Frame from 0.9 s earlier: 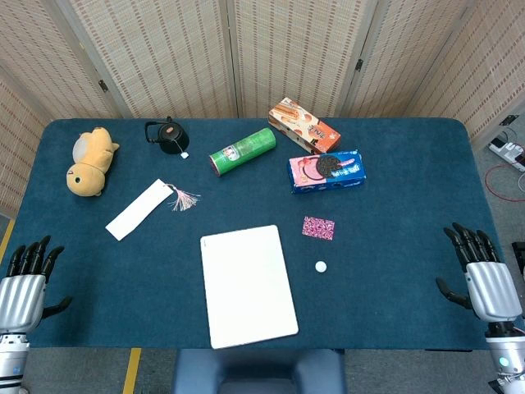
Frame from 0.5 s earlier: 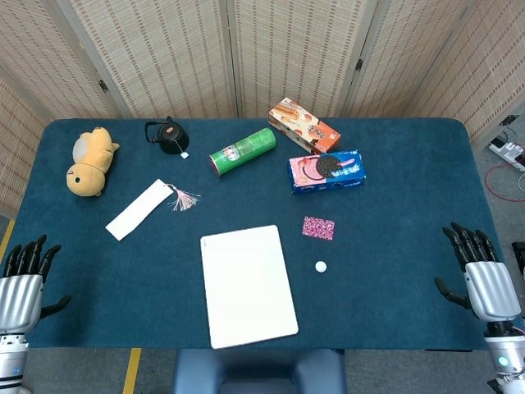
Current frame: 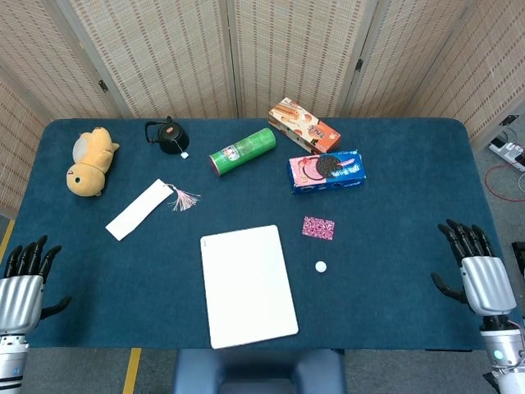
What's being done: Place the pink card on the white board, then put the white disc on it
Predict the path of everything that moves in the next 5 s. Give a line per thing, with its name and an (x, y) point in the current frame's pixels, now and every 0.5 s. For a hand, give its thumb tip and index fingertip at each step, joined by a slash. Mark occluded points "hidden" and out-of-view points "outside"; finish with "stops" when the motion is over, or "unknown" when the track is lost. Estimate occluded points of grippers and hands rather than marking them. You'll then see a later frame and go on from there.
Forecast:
pink patterned card: (318, 228) (318, 228) (318, 228) (318, 228) (318, 228) (318, 228) (318, 229) (317, 230) (316, 229) (292, 241) (266, 260)
left robot hand: (71, 297)/(61, 247) (71, 299)/(61, 249) (71, 302)/(61, 251) (71, 303)/(62, 251) (70, 303)/(61, 252) (67, 305)/(57, 254) (66, 305)/(56, 254) (66, 306)/(54, 255) (66, 306)/(55, 255) (64, 307)/(53, 255) (61, 308)/(50, 257)
right robot hand: (432, 274)/(439, 226) (395, 255)/(395, 216) (360, 245)/(355, 211) (339, 243)/(333, 212) (330, 244)/(324, 215) (324, 243)/(318, 217) (323, 244)/(317, 217) (322, 243)/(317, 218) (320, 243)/(315, 217) (300, 255)/(289, 228) (276, 270)/(262, 244)

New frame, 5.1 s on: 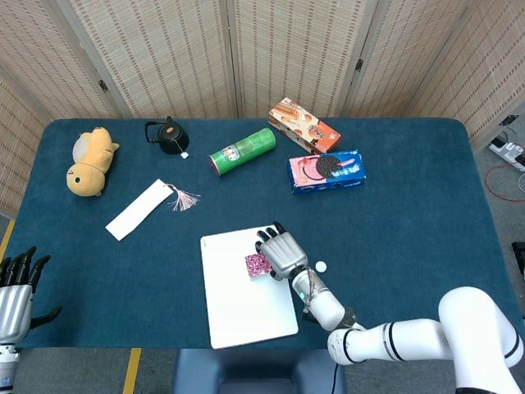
small white disc: (321, 267) (321, 267) (321, 267) (321, 267) (321, 267) (321, 267) (320, 266) (299, 261) (270, 261) stops
left robot hand: (61, 308)/(49, 257) (63, 307)/(52, 255) (71, 305)/(62, 254) (70, 307)/(61, 256) (69, 308)/(60, 256) (70, 308)/(60, 256) (70, 308)/(61, 256) (69, 308)/(59, 256) (66, 309)/(56, 258) stops
right robot hand: (272, 273)/(257, 248) (278, 272)/(259, 239) (320, 276)/(306, 253) (322, 273)/(313, 256) (323, 273)/(316, 259) (324, 273)/(317, 260) (323, 273)/(316, 259) (304, 267)/(294, 254) (275, 268)/(262, 252) (273, 269)/(257, 247) (287, 259)/(274, 238)

